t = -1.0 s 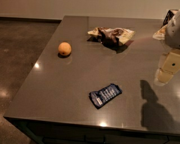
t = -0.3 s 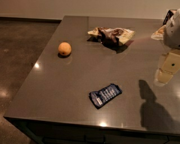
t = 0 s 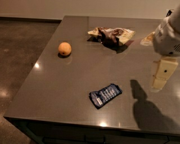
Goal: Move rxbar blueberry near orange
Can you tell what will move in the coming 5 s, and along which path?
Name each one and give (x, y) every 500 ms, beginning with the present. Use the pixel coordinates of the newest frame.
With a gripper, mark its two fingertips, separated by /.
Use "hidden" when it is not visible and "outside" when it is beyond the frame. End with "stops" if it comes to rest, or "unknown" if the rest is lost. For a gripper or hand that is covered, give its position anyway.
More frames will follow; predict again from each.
dark blue snack bar: (105, 96) (105, 96) (105, 96) (105, 96) (105, 96) (106, 96) (108, 98) (98, 85) (88, 72) (83, 63) (82, 58)
robot gripper with beige fingers: (141, 43)/(154, 91) (122, 60)/(145, 106) (110, 71)/(136, 115) (103, 79)/(127, 118) (102, 84)/(120, 115) (102, 90)/(114, 111) (107, 98)/(111, 105) (97, 84)/(98, 90) (87, 71)/(87, 77) (82, 63)/(81, 68) (79, 58)/(79, 62)

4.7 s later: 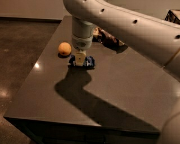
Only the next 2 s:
dark blue snack bar: (82, 61) (82, 57) (81, 54) (81, 54) (81, 55)
robot gripper with beige fingers: (80, 61)/(79, 66) (79, 56)/(78, 61) (78, 54)/(78, 58) (79, 51)/(77, 59) (80, 44)/(77, 65)

